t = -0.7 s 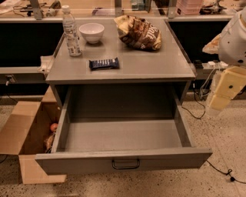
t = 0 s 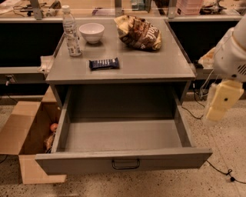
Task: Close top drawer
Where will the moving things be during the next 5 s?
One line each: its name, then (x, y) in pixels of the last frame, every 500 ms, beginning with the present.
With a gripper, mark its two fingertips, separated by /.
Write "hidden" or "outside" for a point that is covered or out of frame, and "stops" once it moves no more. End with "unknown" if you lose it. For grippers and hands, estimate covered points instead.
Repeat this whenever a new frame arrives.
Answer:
gray drawer with black handle: (123, 127) (123, 127) (123, 127) (123, 127) (123, 127) (123, 120) (123, 115) (123, 114) (122, 107) (122, 98) (121, 91)
robot gripper with yellow fingers: (208, 123)/(199, 62) (199, 148)/(192, 104) (189, 172)/(185, 145) (186, 175)/(184, 155) (183, 177)/(183, 165) (177, 168)/(178, 159) (174, 163)/(176, 154) (171, 156)/(173, 148) (166, 143)/(169, 138) (162, 130)/(165, 126) (160, 123)/(162, 119)

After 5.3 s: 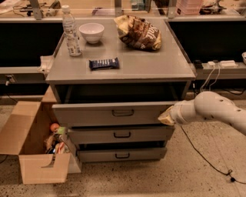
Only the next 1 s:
robot gripper with yellow fingers: (158, 119)/(161, 115) (158, 115)/(160, 112) (157, 112)/(160, 109)

